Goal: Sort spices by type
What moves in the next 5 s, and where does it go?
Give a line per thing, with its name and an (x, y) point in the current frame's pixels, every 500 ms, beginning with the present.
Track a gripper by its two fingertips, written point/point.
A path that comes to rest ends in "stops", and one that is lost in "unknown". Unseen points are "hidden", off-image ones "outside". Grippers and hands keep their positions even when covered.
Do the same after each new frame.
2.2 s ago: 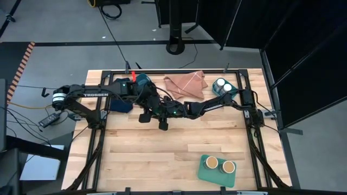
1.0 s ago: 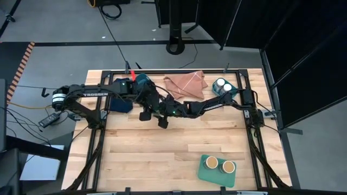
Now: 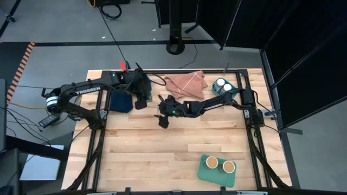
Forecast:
green-lidded spice jar: (148, 96) (146, 85) (142, 78) (139, 74) (139, 76) (141, 79) stops
robot's left gripper: (148, 92)/(149, 99) (142, 79)/(146, 85) (140, 72)/(144, 78) (138, 71)/(143, 76) (140, 72)/(144, 77) (139, 76)/(144, 81) (141, 77)/(145, 81) (141, 78)/(145, 82) (140, 77)/(145, 82) stops

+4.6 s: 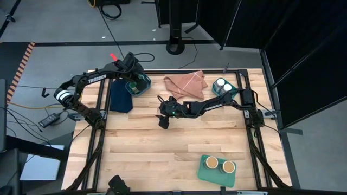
robot's left gripper: (139, 77)/(146, 84) (139, 78)/(145, 84) (139, 75)/(146, 82) (142, 70)/(148, 76) (144, 57)/(149, 64) (126, 52)/(130, 62) (116, 57)/(119, 67) (112, 50)/(113, 62) (108, 66)/(98, 83) (105, 96)/(91, 112) (77, 109)/(65, 127)
robot's right gripper: (156, 116)/(159, 108) (156, 116)/(159, 108) (156, 116)/(159, 108) (156, 116)/(159, 108) (152, 114)/(155, 107) (144, 107)/(146, 99) (158, 126)/(151, 119) (194, 101)/(182, 94) (222, 97)/(216, 87) (210, 131)/(200, 121) (243, 130)/(227, 123)

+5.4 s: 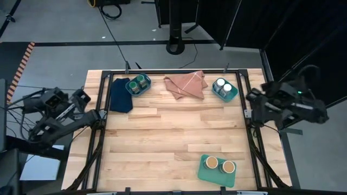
robot's left gripper: (82, 113)/(65, 127) (103, 111)/(87, 124) (112, 114)/(97, 124) (119, 115)/(105, 125) (130, 106)/(122, 118) (108, 117)/(95, 129) (128, 87)/(126, 94) (127, 86)/(128, 95) (127, 87)/(132, 93) (134, 99)/(136, 108) (135, 108)/(133, 119)
robot's right gripper: (274, 126)/(259, 118) (262, 127)/(250, 118) (230, 121)/(223, 111) (237, 121)/(229, 111) (230, 122)/(224, 113) (230, 123)/(223, 114) (230, 125)/(224, 115) (232, 126)/(225, 116) (233, 126)/(226, 116) (231, 127)/(224, 117) (227, 119)/(221, 112)

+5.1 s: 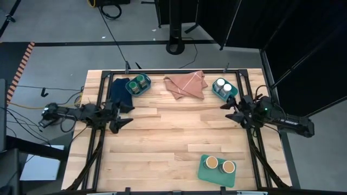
robot's right gripper: (225, 116)/(220, 108) (217, 116)/(216, 107) stops

